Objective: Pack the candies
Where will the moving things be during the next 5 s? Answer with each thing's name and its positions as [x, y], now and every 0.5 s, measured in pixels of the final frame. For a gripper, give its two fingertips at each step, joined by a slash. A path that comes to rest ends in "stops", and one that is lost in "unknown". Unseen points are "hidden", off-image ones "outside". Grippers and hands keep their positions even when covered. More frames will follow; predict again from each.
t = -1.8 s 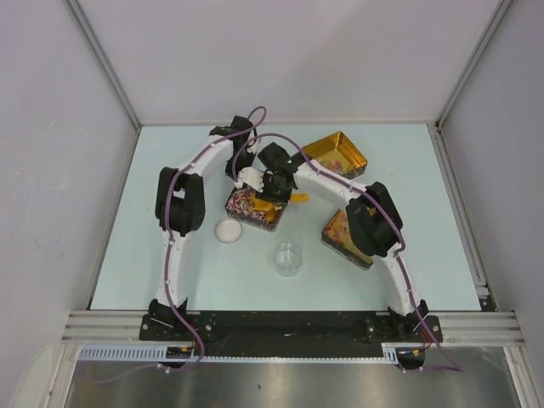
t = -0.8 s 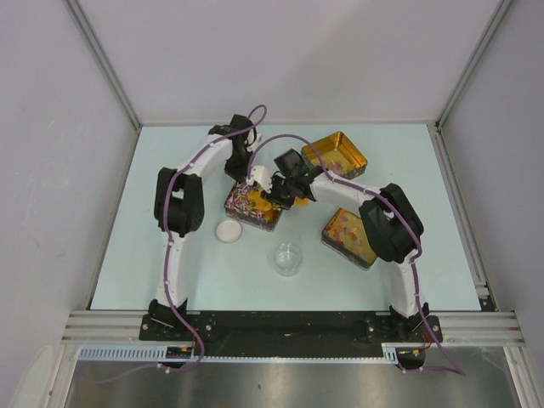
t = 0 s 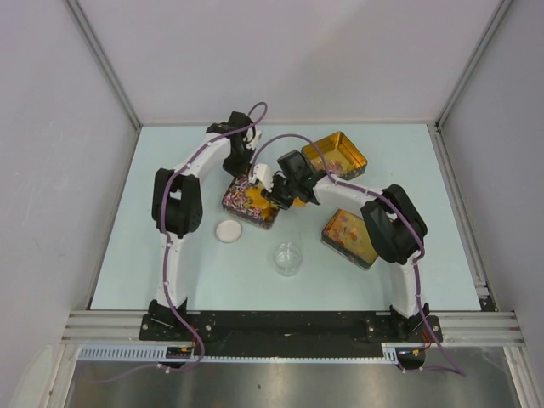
orange plastic scoop: [270, 199] [271, 199] [272, 199] [273, 200] [273, 201] [278, 201] [285, 198] [291, 191] [300, 196] [313, 200] [319, 218]
robot's right gripper: [271, 205]/[273, 199] [270, 204]/[272, 198] [273, 204]/[275, 198] [275, 205]/[277, 199] [272, 206]/[274, 200] [279, 203]/[281, 197] [285, 207]/[287, 201] [295, 198]/[297, 191] [304, 202]/[306, 196] [319, 204]/[321, 198] [327, 223]/[329, 216]

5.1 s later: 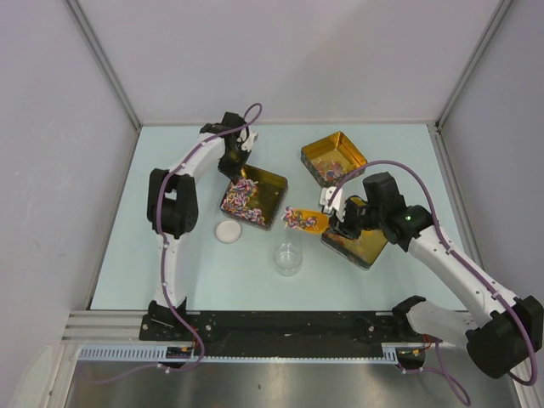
orange plastic scoop: [320, 223] [319, 240] [318, 248] [317, 254] [312, 251] [310, 250] [306, 249] [302, 249] [299, 247] [296, 228] [292, 187]
robot's left gripper: [236, 181]/[236, 181] [235, 181]/[235, 181] [235, 181]/[235, 181] [235, 181]/[235, 181] [236, 181]/[236, 181] [236, 181]/[236, 181] [236, 182]/[236, 182] [236, 183]/[236, 183] [236, 183]/[236, 183] [237, 183]/[237, 183] [247, 185]/[247, 185]
robot's right gripper: [327, 229]/[329, 222] [327, 245]/[327, 238] [331, 253]/[331, 245] [332, 257]/[331, 249] [330, 249]/[329, 241] [331, 250]/[330, 242] [329, 246]/[327, 238] [328, 246]/[325, 239] [327, 244]/[324, 237] [320, 226]/[318, 218] [303, 188]/[302, 181]

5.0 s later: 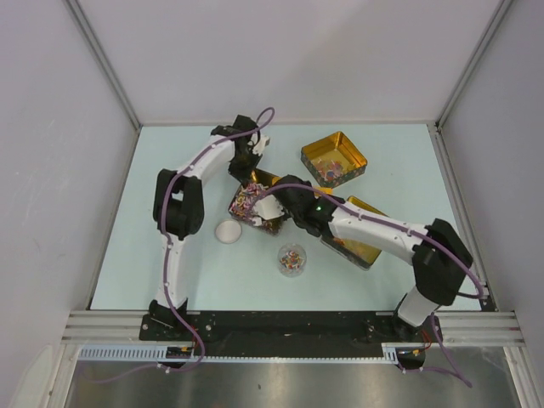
orange plastic scoop: [292, 188] [288, 177] [283, 183] [280, 188] [276, 194] [276, 196] [275, 197] [276, 197] stops
robot's right gripper: [304, 190]/[302, 183] [298, 178]/[296, 172] [290, 185]/[287, 179] [286, 191]/[283, 185] [284, 197]/[282, 190] [282, 201]/[281, 194] [280, 201]/[279, 194] [280, 202]/[281, 195] [279, 205]/[280, 198] stops

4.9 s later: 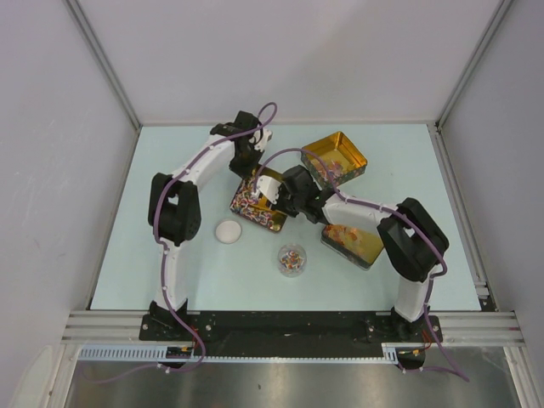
gold tin of swirl lollipops: [264, 198] [265, 199] [266, 199] [264, 198] [263, 198] [263, 198] [263, 198] [263, 198] [261, 197] [252, 193] [244, 188]
orange plastic scoop: [279, 200] [280, 201] [282, 201] [293, 203] [311, 227] [315, 242] [313, 245] [305, 248] [304, 247] [312, 221] [320, 194]
robot's right gripper: [280, 207]/[282, 201] [283, 207]/[285, 201] [289, 206]/[291, 199] [305, 211]/[307, 203] [327, 236]/[328, 229] [337, 243]/[336, 235] [337, 241]/[336, 233] [333, 245]/[331, 237] [332, 242]/[330, 235] [333, 229]/[331, 222] [335, 197]/[335, 190]

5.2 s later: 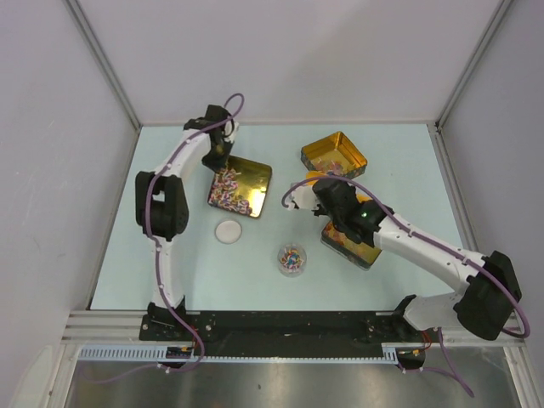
gold tin of swirl lollipops: [240, 186] [217, 177] [206, 176] stops
orange plastic scoop: [324, 183] [338, 176] [349, 171] [359, 170] [378, 172] [388, 176] [394, 178] [400, 180] stops
robot's left gripper: [219, 172]/[219, 172] [194, 169]/[194, 169] [180, 170]/[180, 170] [175, 170]/[181, 170] [168, 153]/[187, 154] [239, 127]/[263, 135] [275, 135]/[299, 138] [290, 149]/[315, 152] [288, 152]/[312, 156] [288, 153]/[312, 159] [286, 154]/[310, 160]
robot's right gripper: [341, 193]/[342, 186] [354, 186]/[358, 179] [364, 185]/[368, 178] [369, 184]/[374, 178] [392, 185]/[398, 180] [398, 197]/[406, 193] [404, 203]/[412, 199] [410, 202]/[418, 199] stops

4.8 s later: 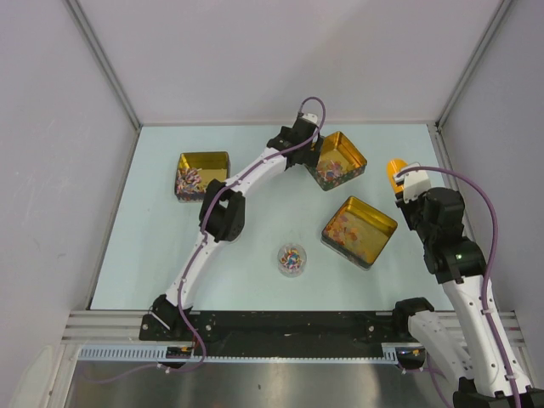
orange plastic scoop: [400, 180] [400, 180] [400, 180] [399, 180] [399, 180] [396, 181] [376, 191] [342, 197] [333, 187] [326, 180] [316, 173]
patterned gold tin of candies: [335, 160] [319, 160] [295, 160] [291, 160] [291, 161] [297, 162] [296, 166] [297, 173] [301, 178] [302, 182] [303, 186]
robot's left gripper: [287, 154]/[311, 160] [270, 152]/[293, 158] [246, 152]/[268, 158] [246, 154]/[270, 160] [262, 167]/[279, 170] [270, 166]/[275, 167] [270, 162]/[273, 163] [275, 163]/[277, 165] [280, 168]/[284, 171] [288, 173]/[288, 173] [287, 174]/[287, 174]
robot's right gripper: [409, 204]/[418, 200] [408, 204]/[416, 200] [408, 204]/[416, 200] [407, 204]/[415, 200] [407, 204]/[415, 200] [407, 204]/[415, 200] [387, 210]/[394, 205] [354, 205]/[358, 198] [347, 194]/[351, 187] [347, 194]/[351, 186] [341, 181]/[343, 173]

